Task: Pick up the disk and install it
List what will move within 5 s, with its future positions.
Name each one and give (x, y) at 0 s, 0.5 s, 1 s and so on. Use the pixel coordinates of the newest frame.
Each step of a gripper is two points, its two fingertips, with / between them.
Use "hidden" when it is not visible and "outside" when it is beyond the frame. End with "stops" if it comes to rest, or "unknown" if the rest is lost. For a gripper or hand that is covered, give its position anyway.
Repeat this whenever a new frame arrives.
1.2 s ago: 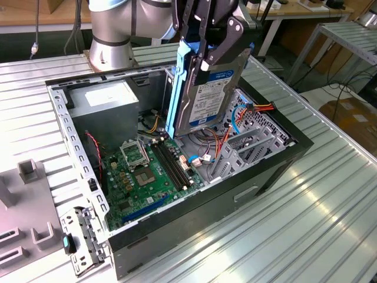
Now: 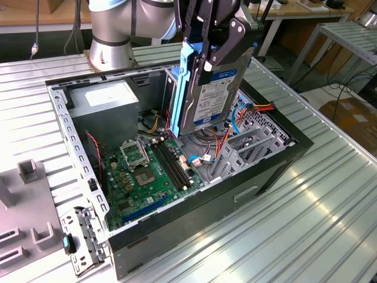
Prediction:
hard disk in blue caddy: (210, 88) (212, 90) (214, 93) (216, 95) (218, 97) (221, 100) (226, 101) (231, 103) (236, 106) (243, 105) (250, 103)
gripper: (195, 72)/(206, 83) (198, 77)/(209, 88) (201, 81)/(213, 93) (202, 81)/(213, 93) (202, 82)/(213, 94) (204, 84)/(216, 97) (209, 85)/(220, 97) (214, 84)/(226, 96) (221, 88)/(233, 100) (229, 87)/(241, 99) (236, 87)/(248, 98)

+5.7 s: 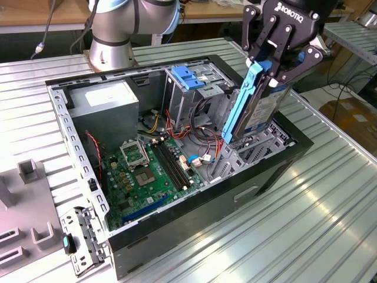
hard disk in blue caddy: (262, 99) (266, 100) (270, 101) (269, 103) (268, 104) (267, 106) (266, 107) (264, 110) (263, 112) (260, 115) (260, 116)
gripper: (252, 84)/(264, 94) (262, 83)/(274, 93) (261, 87)/(272, 97) (260, 89)/(271, 99) (259, 90)/(270, 100) (258, 92)/(269, 101) (257, 94)/(268, 103) (256, 95)/(267, 105) (255, 97)/(265, 107) (253, 101)/(264, 111) (253, 101)/(263, 111)

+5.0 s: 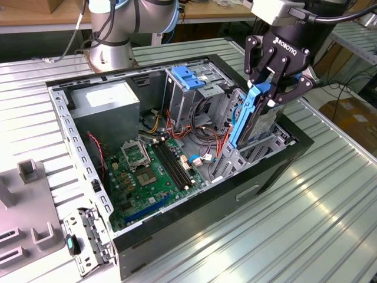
hard disk in blue caddy: (260, 116) (261, 116) (262, 116) (260, 119) (259, 123) (258, 126) (257, 128) (257, 128) (249, 140) (242, 152) (242, 152)
gripper: (253, 101)/(263, 111) (253, 101)/(263, 111) (254, 101)/(264, 111) (253, 105)/(263, 115) (253, 109)/(263, 119) (252, 113)/(262, 123) (251, 116)/(261, 126) (252, 116)/(261, 126) (251, 115)/(262, 126) (252, 120)/(258, 127) (255, 125)/(256, 125)

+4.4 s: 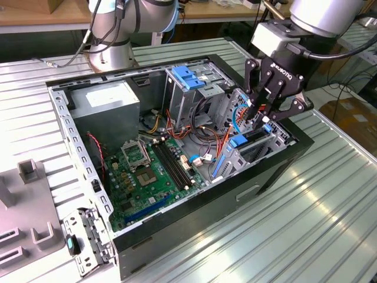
gripper: (251, 118)/(260, 128) (255, 125)/(256, 125) (256, 125)/(256, 126) (257, 126)/(257, 126) (257, 126)/(257, 126) (257, 126)/(257, 126) (258, 125)/(258, 126) (260, 124)/(260, 125) (262, 124)/(262, 124) (266, 122)/(266, 122) (274, 119)/(274, 119)

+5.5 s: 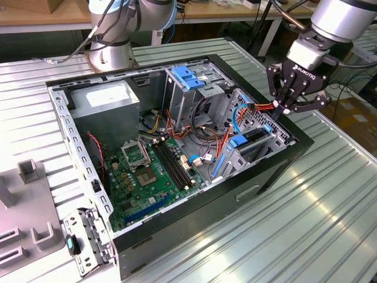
gripper: (278, 117)/(278, 117) (278, 116)/(279, 116) (280, 114)/(280, 114) (278, 110)/(278, 111) (276, 107)/(276, 107) stops

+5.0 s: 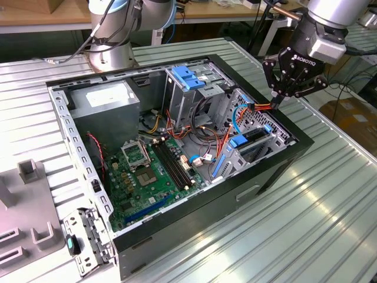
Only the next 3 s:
gripper: (275, 105)/(275, 105) (275, 105)/(275, 105) (275, 105)/(275, 105) (272, 104)/(279, 105) (273, 103)/(280, 104) (275, 101)/(281, 102) (273, 99)/(282, 101)

